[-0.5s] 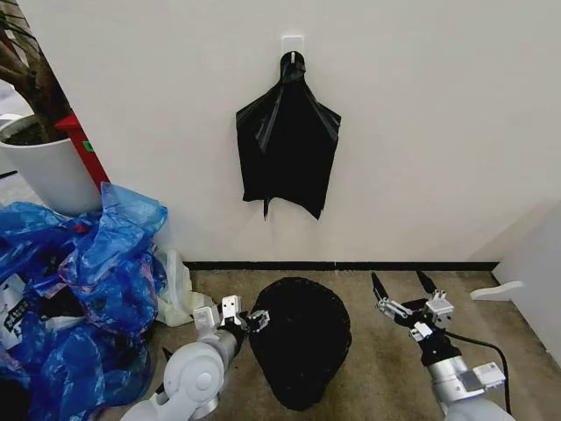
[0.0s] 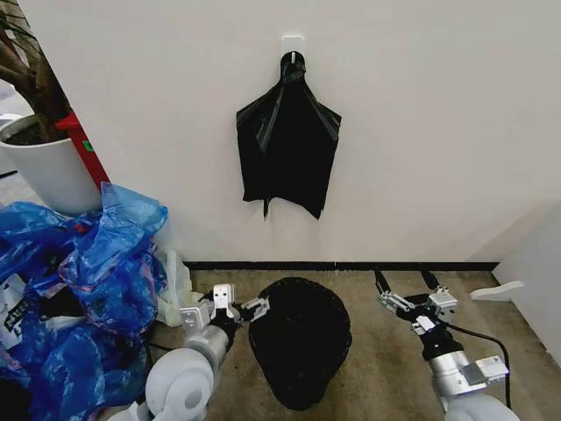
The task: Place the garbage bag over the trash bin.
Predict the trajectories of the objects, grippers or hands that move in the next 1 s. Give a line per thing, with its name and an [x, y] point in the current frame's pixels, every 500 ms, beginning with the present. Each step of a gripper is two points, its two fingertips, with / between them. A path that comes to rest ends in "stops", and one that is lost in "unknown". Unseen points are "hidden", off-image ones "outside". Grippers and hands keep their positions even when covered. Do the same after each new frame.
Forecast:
robot's left gripper: [235, 294]/[267, 290] [188, 259]/[222, 268] [134, 287]/[176, 291]
robot's right gripper: [415, 263]/[379, 268] [425, 287]/[386, 291] [442, 305]/[400, 304]

